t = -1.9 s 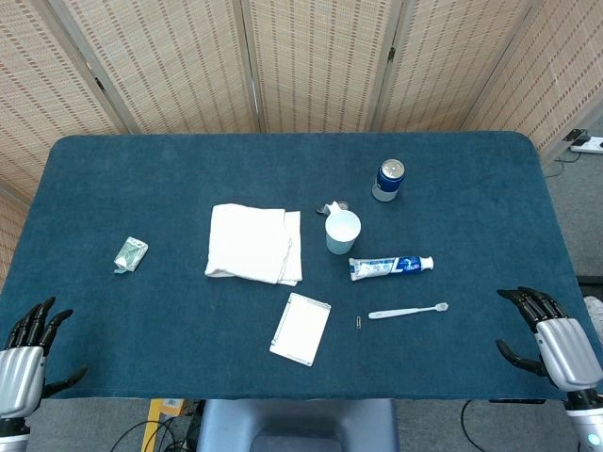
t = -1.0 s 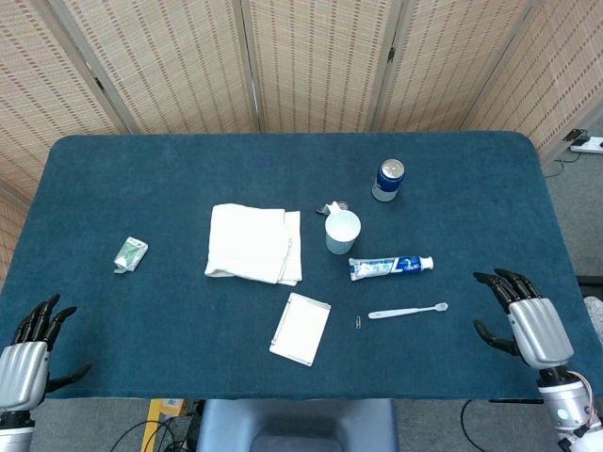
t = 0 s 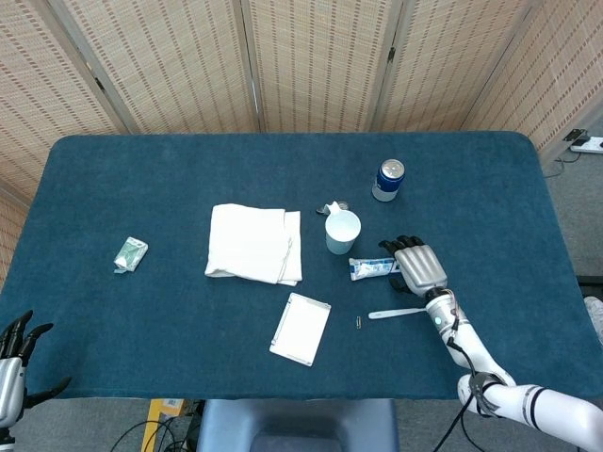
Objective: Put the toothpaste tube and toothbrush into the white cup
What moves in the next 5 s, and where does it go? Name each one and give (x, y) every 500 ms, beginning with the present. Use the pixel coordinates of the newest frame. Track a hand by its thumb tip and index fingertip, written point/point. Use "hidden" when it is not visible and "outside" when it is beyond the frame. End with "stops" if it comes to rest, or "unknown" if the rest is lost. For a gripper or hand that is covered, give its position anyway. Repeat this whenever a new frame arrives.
blue and white toothpaste tube: (389, 266) (389, 266) (388, 266) (390, 267) (394, 260) (372, 234) (335, 204) (337, 196) (334, 202) (334, 216) (332, 220)
left hand: (71, 378)/(53, 325) (67, 379)/(49, 330) (64, 381)/(47, 334) (63, 381)/(46, 336) (67, 379)/(51, 333) (70, 378)/(54, 331) (61, 383)/(44, 337) (57, 386)/(39, 340) (57, 387)/(41, 341) (61, 387)/(45, 341) (62, 388)/(46, 342)
right hand: (391, 280)/(379, 244) (383, 280)/(369, 250) (377, 280)/(363, 254) (377, 277)/(365, 253) (381, 265)/(374, 243) (362, 236)/(362, 213) (332, 205)/(334, 183) (335, 194)/(337, 174) (333, 201)/(335, 182) (334, 218)/(336, 199) (331, 225)/(334, 204)

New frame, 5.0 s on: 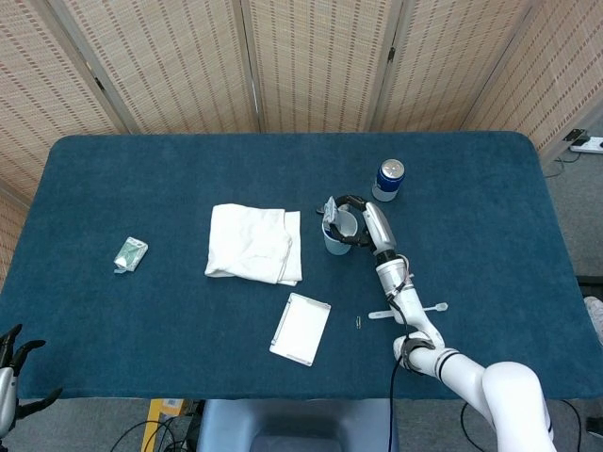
left hand: (62, 388)/(46, 342) (66, 385)/(51, 340) (67, 383)/(53, 337) (74, 381)/(61, 333) (73, 383)/(60, 336) (73, 385)/(59, 337) (74, 386)/(61, 338) (73, 386)/(59, 339) (75, 387)/(62, 340) stops
right hand: (331, 225)/(334, 204) (340, 225)/(342, 192) (367, 226)/(376, 172) (402, 269)/(397, 255) (393, 299)/(387, 286) (387, 318)/(378, 305) (386, 319)/(374, 305) (383, 320)/(371, 307) (399, 330)/(388, 319) (430, 326)/(416, 305) (433, 328)/(420, 310)

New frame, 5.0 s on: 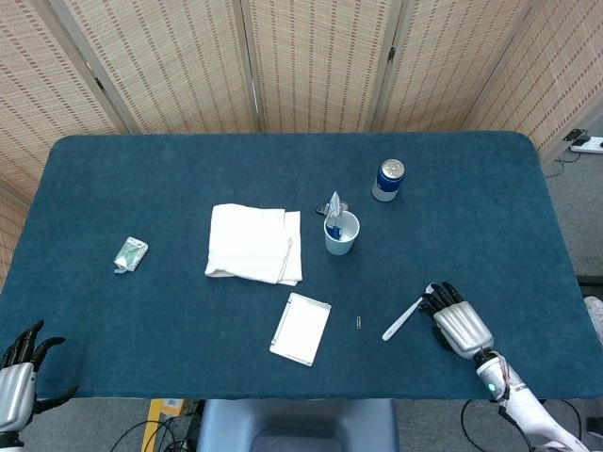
white toothbrush: (409, 312) (399, 306) (375, 300) (377, 300) (387, 299) (387, 299) (381, 299) (371, 303) (366, 308) (365, 310) (369, 304)
left hand: (78, 386)/(65, 339) (72, 388)/(58, 342) (69, 390)/(53, 343) (68, 393)/(52, 345) stops
right hand: (433, 328)/(420, 310) (418, 320)/(405, 302) (391, 315)/(376, 296) (387, 327)/(371, 310) (400, 322)/(386, 307) (411, 309)/(396, 291) (399, 307)/(385, 287) (384, 310)/(370, 291) (378, 323)/(361, 299) (375, 327)/(360, 298) (387, 312)/(375, 281)

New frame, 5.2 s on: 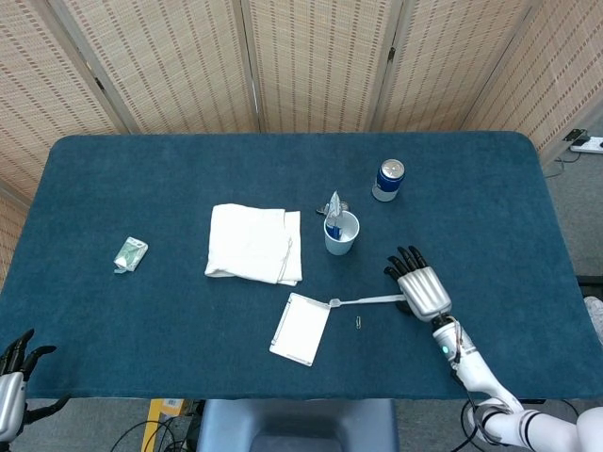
white toothbrush: (371, 300) (371, 300) (371, 300) (371, 300) (371, 300) (373, 298) (380, 284) (383, 253) (358, 228) (344, 220) (343, 222)
right hand: (396, 302)/(384, 271) (382, 307)/(369, 282) (369, 308)/(358, 286) (366, 306)/(357, 289) (366, 305)/(357, 290) (368, 302)/(360, 288) (378, 289)/(372, 276) (377, 257)/(374, 247) (355, 228)/(355, 217) (343, 220)/(344, 209) (342, 220)/(343, 204)

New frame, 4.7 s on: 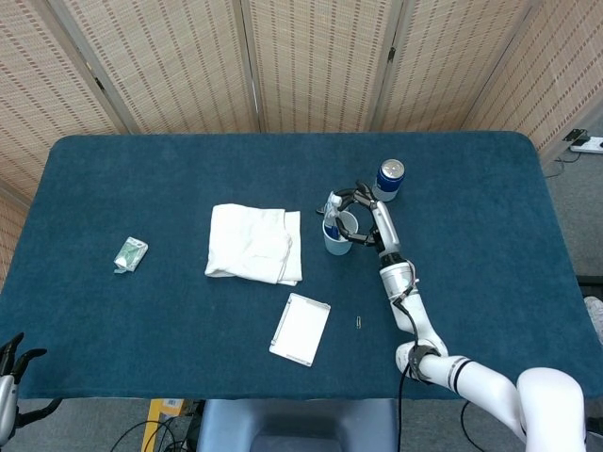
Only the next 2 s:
white toothbrush: (339, 218) (345, 224) (351, 223) stops
left hand: (61, 398)/(47, 351) (64, 398)/(50, 351) (70, 394)/(56, 345) (81, 379)/(68, 331) (89, 369)/(76, 321)
right hand: (337, 218)/(339, 208) (346, 221)/(346, 201) (362, 224)/(360, 199) (421, 255)/(414, 230) (464, 280)/(455, 255)

